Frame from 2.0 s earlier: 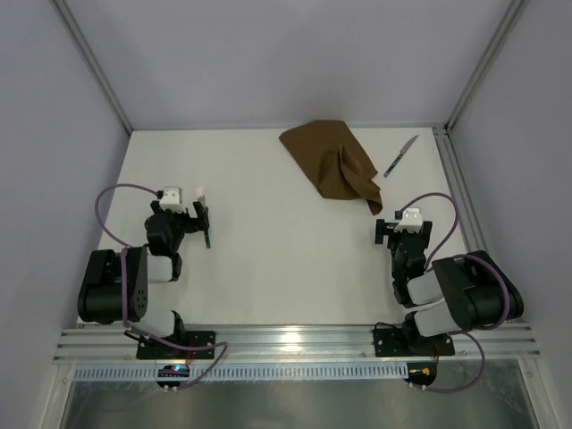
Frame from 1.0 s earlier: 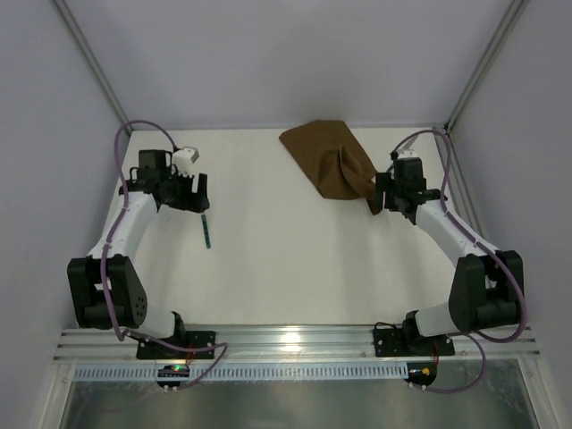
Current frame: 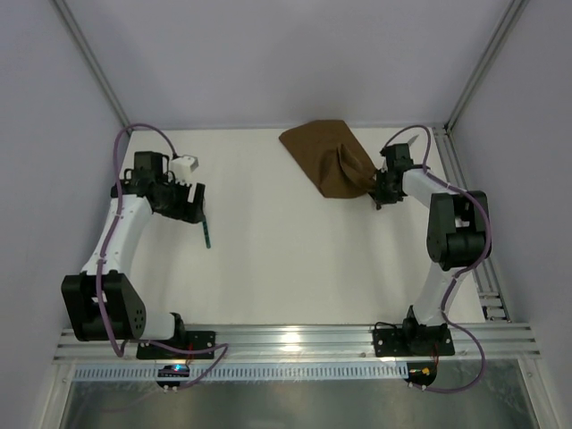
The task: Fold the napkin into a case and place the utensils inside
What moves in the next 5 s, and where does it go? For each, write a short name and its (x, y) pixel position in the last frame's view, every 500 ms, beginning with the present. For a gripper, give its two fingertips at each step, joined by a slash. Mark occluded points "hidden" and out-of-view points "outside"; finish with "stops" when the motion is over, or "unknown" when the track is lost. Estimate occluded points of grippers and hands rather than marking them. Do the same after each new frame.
brown cloth napkin: (333, 159) (279, 175) (256, 229) (282, 261) (293, 249) (297, 231) (297, 230) (297, 230) (302, 212) (303, 186) (291, 186)
robot's left gripper: (181, 212)/(204, 219) (176, 191)/(200, 198) (174, 173)/(196, 182) (236, 255)/(245, 274) (248, 240)/(254, 254) (251, 202)/(261, 223) (249, 282)/(247, 307) (260, 281)/(259, 302) (257, 280)/(257, 280) (210, 163)/(210, 163) (157, 152)/(157, 152)
robot's right gripper: (378, 203)/(379, 203) (258, 149)/(258, 149) (289, 144)/(289, 144) (347, 205)/(347, 205) (363, 217)/(363, 217) (360, 230)/(360, 230) (360, 231)/(360, 231) (361, 233)/(361, 234) (364, 221)/(364, 221) (395, 155)/(395, 155) (389, 158)/(389, 158)

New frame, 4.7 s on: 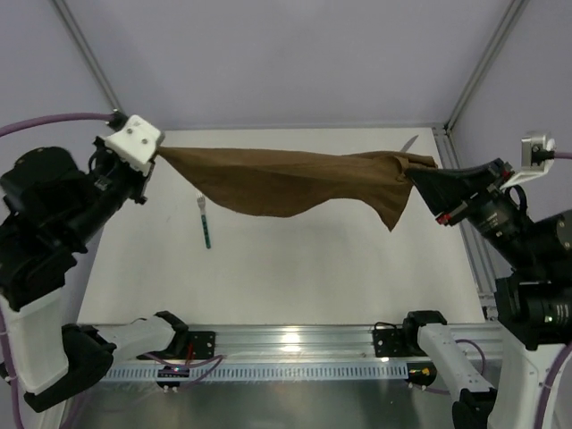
brown cloth napkin: (295, 179) (288, 191) (283, 144) (292, 149) (298, 201) (298, 216) (298, 216) (297, 216) (296, 219) (292, 217) (290, 211)
robot's left gripper: (159, 148)/(159, 148) (187, 138)/(187, 138) (190, 81)/(190, 81) (208, 154)/(208, 154) (223, 254)/(223, 254) (224, 256)/(224, 256) (222, 257)/(222, 257) (222, 256)/(222, 256) (220, 255)/(220, 255) (215, 236)/(215, 236) (219, 189)/(219, 189)
robot's right gripper: (411, 164)/(411, 164) (373, 140)/(373, 140) (367, 81)/(367, 81) (367, 174)/(367, 174) (368, 258)/(371, 260) (378, 223)/(396, 228) (366, 283)/(372, 264) (371, 279)/(374, 265) (373, 274)/(373, 274) (369, 262)/(369, 262) (363, 210)/(363, 210)

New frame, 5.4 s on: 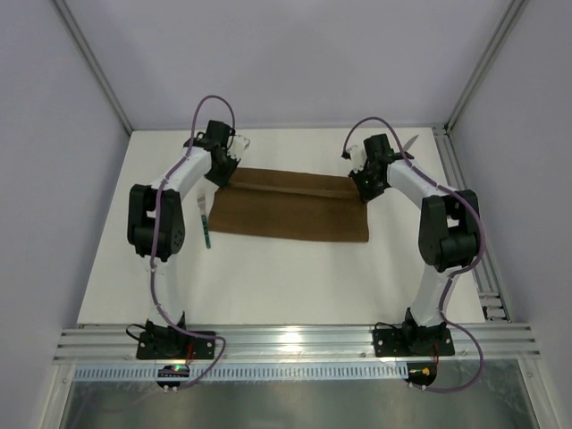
brown cloth napkin: (290, 206) (290, 204) (290, 203) (290, 203) (290, 203) (290, 216) (290, 227) stops
robot's left gripper: (223, 186)/(223, 186) (224, 180)/(224, 180) (219, 170)/(234, 177) (203, 187)/(220, 193) (207, 212)/(219, 216) (216, 232)/(216, 232) (205, 236)/(216, 241) (217, 204)/(224, 206) stops
robot's right gripper: (364, 200)/(364, 200) (362, 199)/(363, 199) (358, 193)/(366, 190) (365, 184)/(383, 184) (355, 234)/(368, 237) (360, 249)/(360, 250) (365, 235)/(384, 240) (367, 205)/(373, 206) (362, 211)/(368, 213) (363, 206)/(366, 207) (365, 206)/(365, 206)

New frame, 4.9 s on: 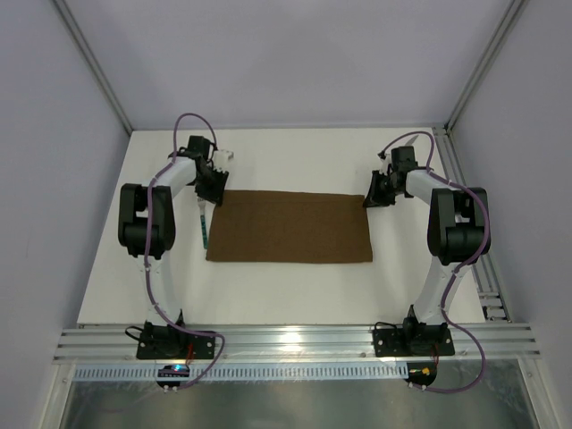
brown cloth napkin: (290, 227) (291, 227) (292, 225) (292, 223) (291, 217) (290, 214) (290, 214) (290, 214) (288, 211) stops
robot's left gripper: (216, 203)/(221, 204) (219, 205)/(219, 205) (218, 201)/(218, 201) (219, 198)/(219, 198) (219, 182)/(219, 182) (222, 183)/(222, 183) (222, 182)/(222, 182) (222, 182)/(222, 182) (219, 177)/(219, 177) (217, 168)/(217, 168) (219, 169)/(219, 169)
robot's right gripper: (364, 206)/(365, 206) (364, 204)/(364, 204) (365, 195)/(365, 195) (365, 196)/(365, 196) (365, 191)/(365, 191) (361, 193)/(367, 194) (361, 191)/(367, 192) (364, 195)/(365, 195) (366, 194)/(366, 194) (368, 183)/(368, 183) (366, 183)/(366, 183)

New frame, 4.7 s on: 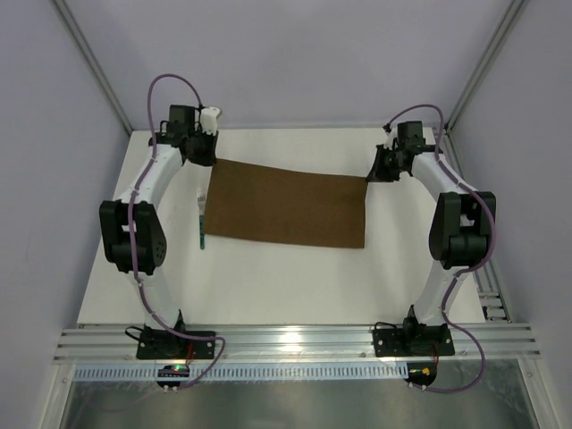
robot's left gripper: (216, 162)/(216, 162) (220, 173)/(220, 173) (223, 174)/(223, 174) (226, 176)/(226, 176) (225, 168)/(225, 168) (229, 157)/(229, 157) (225, 165)/(233, 167) (226, 191)/(227, 191) (222, 220)/(222, 220) (223, 219)/(224, 219) (224, 213)/(225, 214)
robot's right gripper: (368, 180)/(368, 180) (365, 187)/(366, 187) (367, 189)/(367, 189) (368, 189)/(368, 189) (370, 189)/(370, 189) (376, 184)/(376, 184) (371, 184)/(382, 187) (315, 206)/(315, 206) (323, 242)/(323, 242) (365, 244)/(365, 244) (287, 203)/(287, 203)

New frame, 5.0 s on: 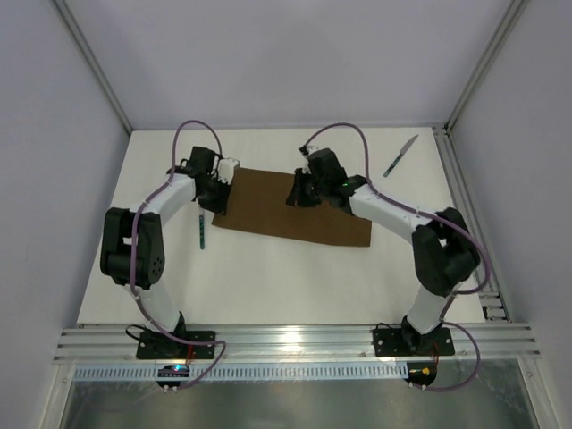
brown cloth napkin: (296, 207) (296, 208) (296, 208) (297, 209) (297, 209) (297, 209) (297, 209) (305, 211) (302, 211) (282, 211) (272, 211)
robot's left gripper: (224, 213)/(225, 214) (223, 221)/(224, 222) (223, 222)/(223, 222) (223, 221)/(223, 222) (223, 221)/(225, 222) (219, 214)/(223, 215) (213, 219)/(217, 220) (217, 223)/(220, 224) (226, 230)/(231, 231) (227, 235)/(231, 235) (229, 236)/(231, 236)
robot's right gripper: (287, 203)/(287, 203) (256, 230)/(256, 230) (289, 235)/(289, 235) (347, 246)/(347, 246) (379, 244)/(382, 246) (367, 243)/(375, 250) (364, 245)/(368, 248) (378, 246)/(379, 246) (378, 220)/(378, 220) (269, 210)/(269, 210) (239, 219)/(239, 219)

